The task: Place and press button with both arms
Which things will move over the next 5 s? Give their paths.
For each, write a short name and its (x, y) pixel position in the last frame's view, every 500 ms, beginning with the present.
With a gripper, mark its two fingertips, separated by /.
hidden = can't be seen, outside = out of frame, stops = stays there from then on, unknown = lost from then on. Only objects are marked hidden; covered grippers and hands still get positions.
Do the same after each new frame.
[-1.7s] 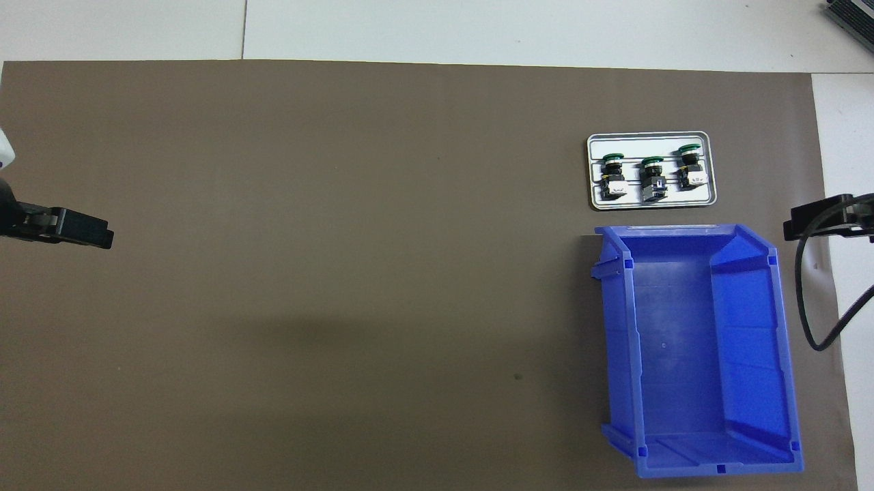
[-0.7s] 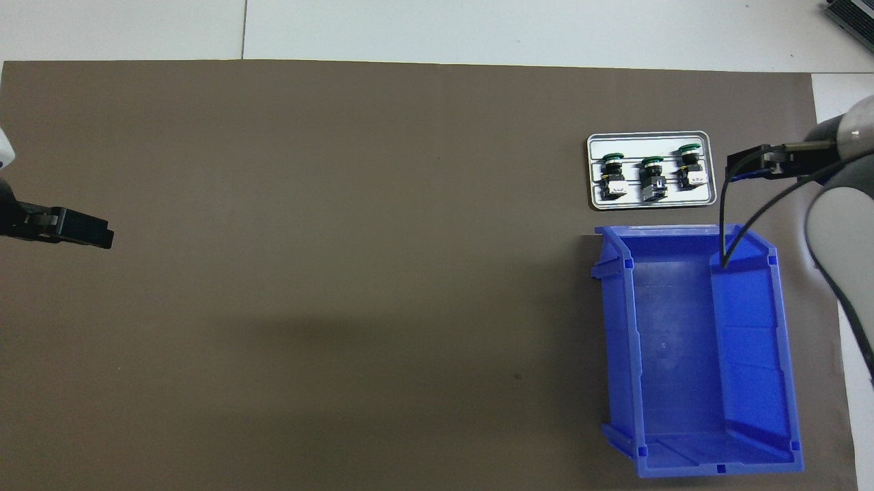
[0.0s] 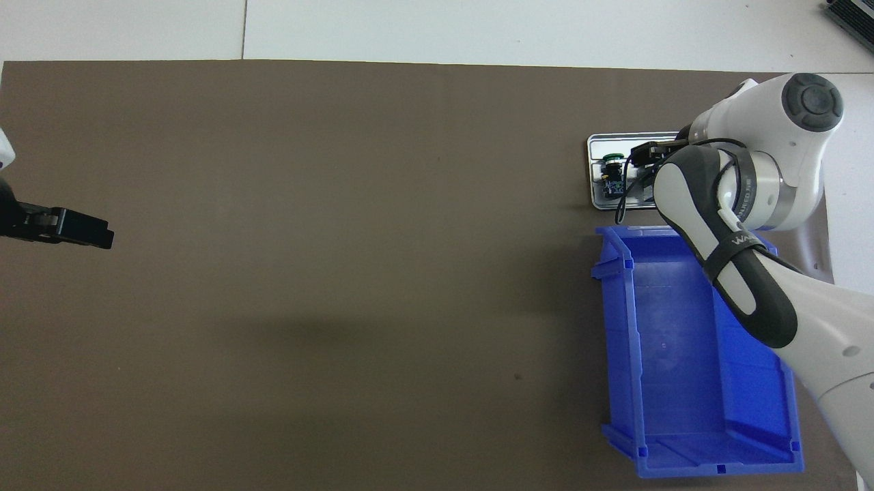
green push button: (654, 179) (654, 179) (654, 179) hidden hidden hidden hidden (404, 267) stops
robot's right gripper: (684, 160)/(637, 161) (673, 176)/(631, 182) (659, 177)/(644, 178) (660, 137)/(643, 132) (549, 144)/(537, 129) (435, 222)/(430, 205) (407, 269)/(405, 252) (407, 279)/(405, 253) (423, 262)/(411, 213) (540, 203)/(508, 154) (709, 187)/(656, 151)

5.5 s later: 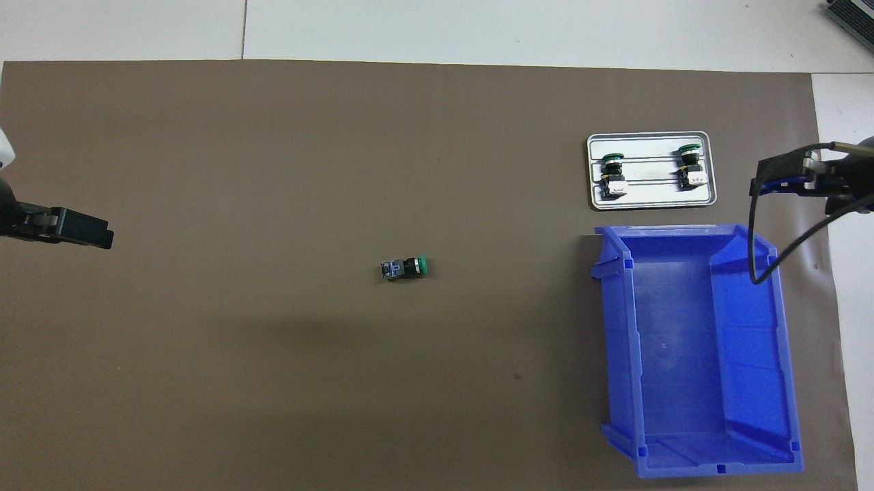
green push button: (404, 267) (404, 267) (404, 267) (404, 267) hidden hidden hidden hidden hidden (404, 237) (384, 237)
robot's left gripper: (101, 237)/(26, 231) (130, 241)/(58, 227) (289, 253)/(235, 211) (386, 264)/(355, 215) (418, 271)/(393, 225) (431, 273)/(408, 229) (425, 285)/(406, 243) (424, 280)/(414, 256) (425, 262)/(416, 243) (409, 241)/(397, 225) (390, 237)/(378, 220)
robot's right gripper: (825, 204)/(755, 187) outside/(796, 218) (867, 232)/(789, 223) (849, 232)/(772, 230) stops

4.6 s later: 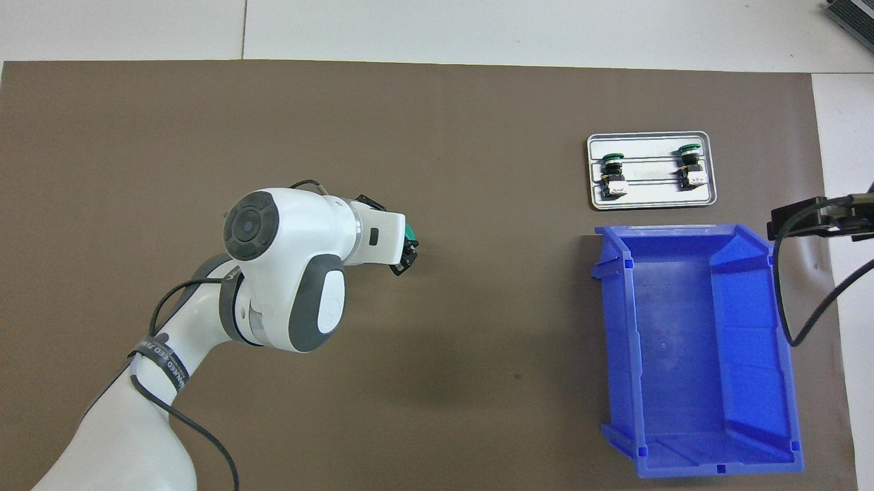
green push button: (404, 237) (380, 237) (355, 243) (350, 251) (346, 259) stops
robot's left gripper: (406, 240)/(394, 224) (388, 240)/(376, 224) (364, 247)/(352, 231) (360, 263)/(349, 245) (362, 272)/(350, 255) (353, 279)/(325, 242) (323, 279)/(298, 241) (293, 269)/(268, 232) (266, 257)/(242, 222) (235, 232)/(198, 205) (197, 227)/(144, 204)

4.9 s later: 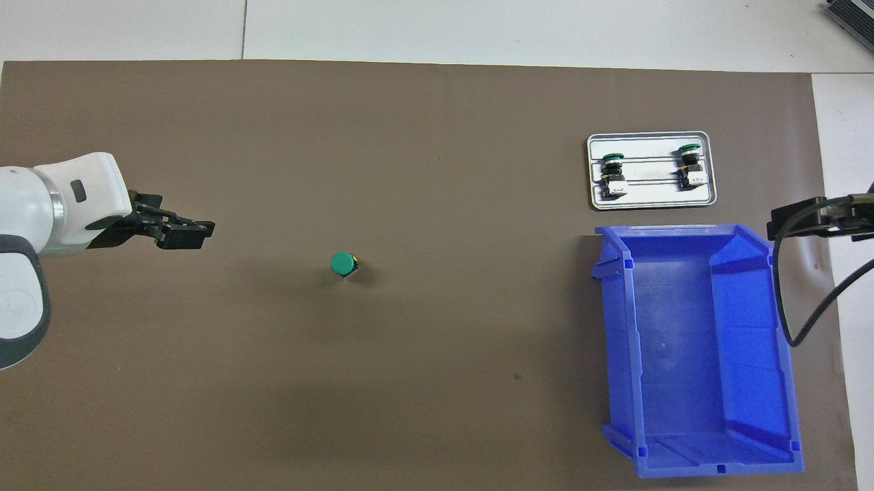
robot's left gripper: (204, 225)/(154, 202) (193, 230)/(137, 215) (177, 235)/(116, 227) (208, 230)/(168, 229) (317, 244)/(317, 244) (342, 263)/(342, 263) (333, 262)/(332, 262) (280, 241)/(233, 238) (155, 214)/(86, 206) (95, 207)/(18, 199) (96, 215)/(19, 207)
robot's right gripper: (853, 232)/(775, 231) (853, 232)/(775, 231) (853, 232)/(775, 231) (853, 232)/(775, 231) (853, 232)/(775, 231) (853, 232)/(775, 231) (853, 232)/(775, 231) (853, 232)/(775, 231) (854, 232)/(776, 231) (702, 227)/(629, 226) (462, 241)/(402, 237)

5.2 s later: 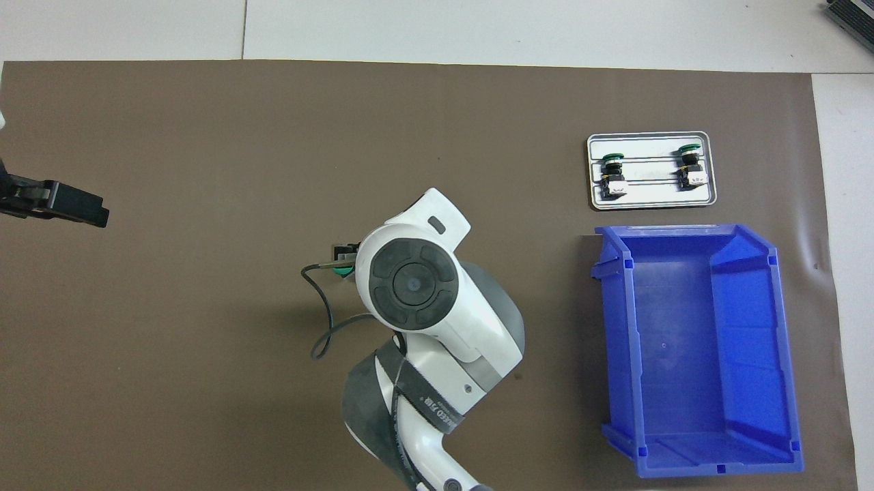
green push button: (344, 265) hidden hidden hidden hidden hidden (689, 216) (686, 276) (677, 292) (673, 291) (669, 291)
robot's right gripper: (407, 253)/(349, 255) (372, 254)/(321, 266) (368, 253)/(323, 271) (356, 258)/(337, 265) (421, 195)/(399, 198) (613, 156)/(587, 161) (712, 206)/(689, 210) (695, 280)/(675, 282) (689, 277)/(669, 279) (685, 285)/(658, 286) (728, 260)/(673, 262)

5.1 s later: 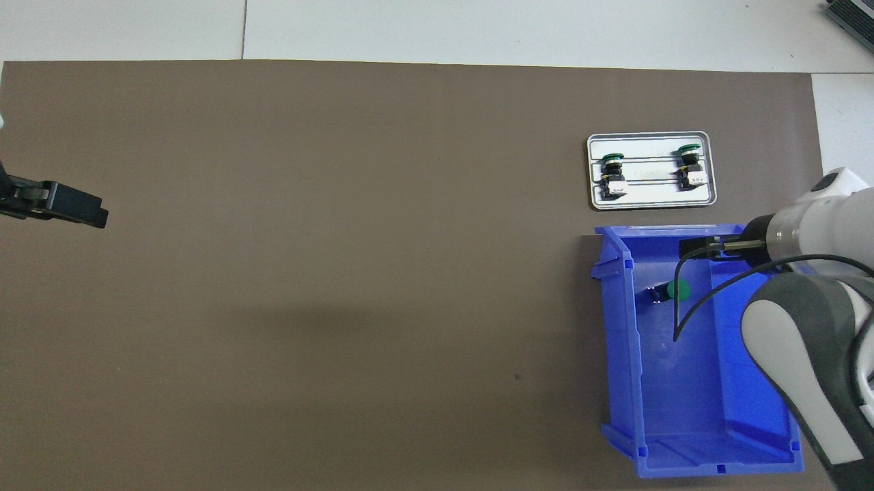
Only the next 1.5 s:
robot's right gripper: (739, 251)/(683, 251) (830, 230)/(761, 224) outside/(820, 211) outside/(812, 214)

